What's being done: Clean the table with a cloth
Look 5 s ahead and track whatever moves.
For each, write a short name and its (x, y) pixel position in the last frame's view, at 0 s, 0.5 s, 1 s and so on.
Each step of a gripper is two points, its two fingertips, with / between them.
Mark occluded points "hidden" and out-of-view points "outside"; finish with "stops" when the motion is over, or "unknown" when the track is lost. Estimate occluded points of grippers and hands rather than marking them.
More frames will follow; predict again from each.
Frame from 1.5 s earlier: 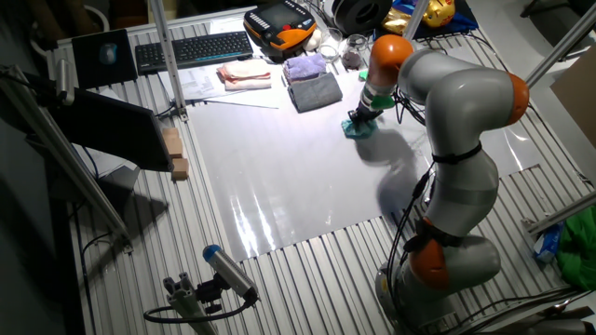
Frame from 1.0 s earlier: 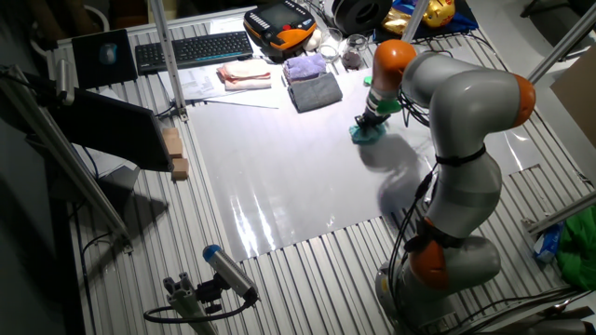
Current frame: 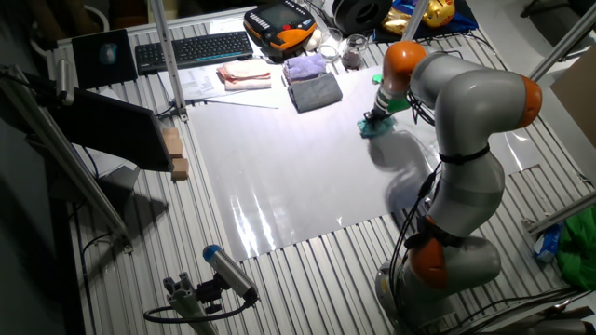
teal cloth: (376, 127) (368, 132) (359, 137) (355, 143) (356, 149) stops
gripper: (371, 125)/(375, 124) (362, 124)/(366, 124) (354, 132)/(358, 132) (349, 142)/(353, 142) (352, 145)/(356, 145) (352, 147)/(356, 146) (350, 147)/(355, 147) (346, 146)/(361, 144) (350, 134)/(366, 132) (356, 131)/(364, 129) (364, 125)/(364, 125)

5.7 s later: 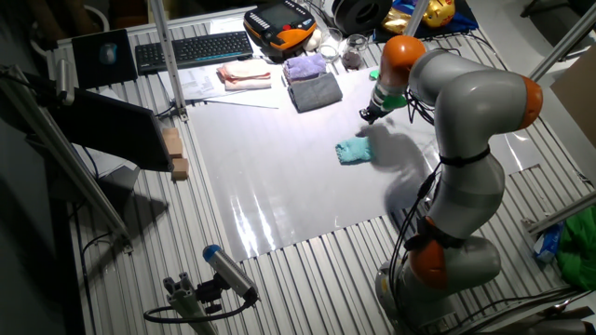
gripper: (368, 123)/(368, 123) (367, 123)/(367, 123) (368, 124)/(368, 124) (368, 123)/(368, 123) (366, 123)/(366, 123) (359, 124)/(359, 124) (352, 130)/(352, 130) stops

